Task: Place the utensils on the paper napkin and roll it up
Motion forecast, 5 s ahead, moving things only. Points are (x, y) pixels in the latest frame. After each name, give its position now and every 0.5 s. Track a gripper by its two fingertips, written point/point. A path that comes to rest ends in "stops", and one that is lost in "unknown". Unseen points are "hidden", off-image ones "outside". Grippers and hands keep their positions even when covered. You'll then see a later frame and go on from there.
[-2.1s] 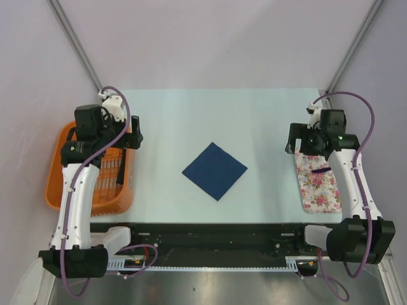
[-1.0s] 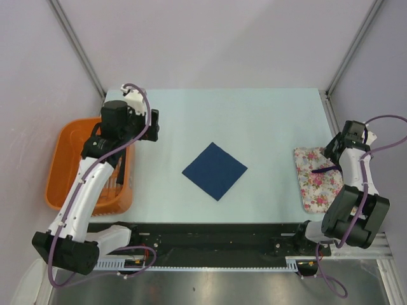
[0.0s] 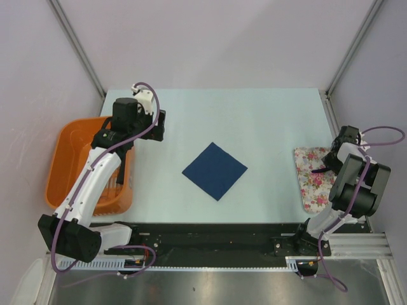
purple knife: (333, 168) (333, 167) (329, 163) (305, 153) (231, 157) (217, 159) stops
robot's left gripper: (141, 124)/(163, 129) (141, 124)/(163, 129) (142, 127)/(165, 132) (145, 133)/(167, 138) (156, 142)/(176, 145) (160, 140)/(179, 141) (162, 140)/(181, 140) (163, 140)/(181, 140) (163, 140)/(182, 140) (160, 132)/(180, 134) (158, 126)/(178, 133)
robot's right gripper: (328, 167)/(336, 175) (329, 164)/(334, 170) (330, 167)/(332, 168) (299, 148)/(301, 149) (230, 157)/(232, 157) (216, 161)/(218, 161) (217, 163)/(219, 162) (218, 163)/(220, 163) (215, 162)/(221, 162) (228, 135)/(237, 136) (304, 142)/(324, 146)

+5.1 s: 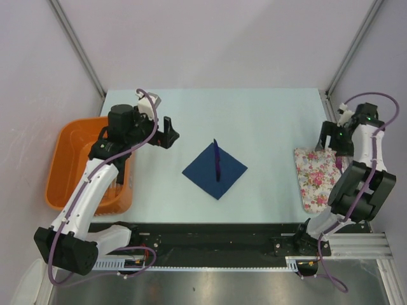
iridescent purple fork: (343, 175) (343, 175) (342, 175) (341, 175) (332, 167) (293, 150) (237, 148) (211, 159) (207, 158) (209, 159) (212, 159)
robot's left gripper: (159, 127)/(179, 135) (164, 130)/(182, 140) (165, 131)/(182, 142) (165, 135)/(182, 145) (165, 137)/(182, 147) (158, 137)/(177, 146) (158, 142)/(177, 148) (161, 149)/(179, 154) (162, 151)/(180, 155) (164, 154)/(181, 158) (164, 155)/(182, 159)
robot's right gripper: (315, 150)/(334, 154) (335, 171)/(341, 172) (341, 175)/(345, 175) (339, 177)/(343, 177) (337, 176)/(337, 176) (285, 140)/(285, 140) (243, 146)/(243, 146) (210, 158)/(210, 158) (208, 157)/(208, 157) (213, 159)/(213, 159) (214, 158)/(214, 158)

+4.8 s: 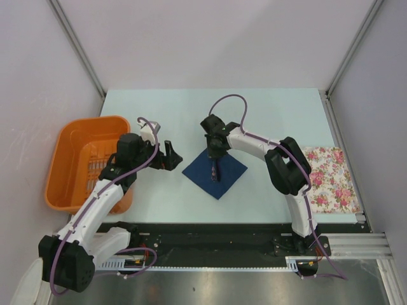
robot's left gripper: (164, 154)/(182, 158) (164, 155)/(182, 159) (164, 155)/(182, 160) (167, 157)/(183, 164) (184, 176)/(191, 182) (189, 176)/(194, 180) (191, 176)/(195, 179) (201, 176)/(206, 186) (211, 192)/(211, 206) (217, 194)/(216, 203) (218, 192)/(218, 192)
robot's right gripper: (213, 158)/(213, 158) (215, 158)/(216, 157) (214, 159)/(216, 159) (217, 154)/(222, 155) (231, 172)/(234, 172) (223, 175)/(225, 175) (220, 175)/(221, 175) (229, 165)/(231, 165) (229, 165)/(232, 165) (233, 163)/(236, 164) (234, 162)/(237, 163)

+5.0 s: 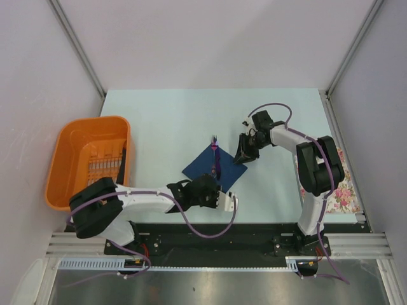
robot's left gripper: (218, 194)/(218, 194) (217, 175)/(217, 175) (213, 170)/(213, 170) (212, 163)/(212, 163) (212, 162)/(212, 162) (212, 159)/(213, 162) (204, 148)/(215, 163) (209, 174)/(212, 175) (205, 177)/(206, 177) (205, 177)/(206, 177) (204, 173)/(206, 173)
robot's right gripper: (234, 162)/(237, 163) (233, 160)/(235, 161) (232, 163)/(234, 164) (230, 163)/(232, 164) (225, 168)/(227, 169) (224, 175)/(226, 175) stops

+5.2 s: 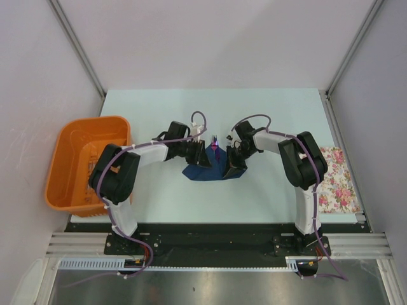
robot's left gripper: (210, 166)/(212, 166) (215, 166)/(217, 165) (215, 167)/(216, 166) (215, 165)/(216, 165) stops
robot's right gripper: (224, 177)/(224, 177) (225, 176)/(225, 176) (225, 174)/(225, 174) (222, 172)/(222, 172) (222, 172)/(222, 172) (223, 170)/(225, 170) (239, 162)/(247, 164) (235, 166)/(243, 168) (227, 165)/(232, 168) (233, 166)/(240, 171) (234, 167)/(240, 172)

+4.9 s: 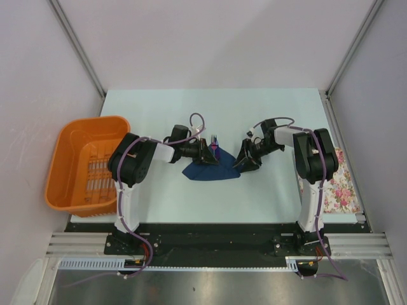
dark blue paper napkin: (212, 165) (212, 165) (208, 164) (206, 163) stops
robot's left gripper: (217, 163)/(218, 163) (217, 163)/(218, 162) (216, 163)/(217, 163) (216, 163)/(217, 163) (208, 155)/(210, 154) (200, 161)/(203, 159) (198, 161)/(200, 160) (196, 160)/(200, 158) (193, 157)/(196, 155) (202, 160)/(203, 160) (200, 167)/(201, 167)
robot's right gripper: (233, 166)/(239, 172) (237, 169)/(237, 169) (225, 165)/(225, 165) (217, 166)/(217, 166) (215, 165)/(215, 165) (209, 168)/(209, 168) (204, 169)/(204, 169) (201, 167)/(206, 171) (201, 167)/(205, 169) stops

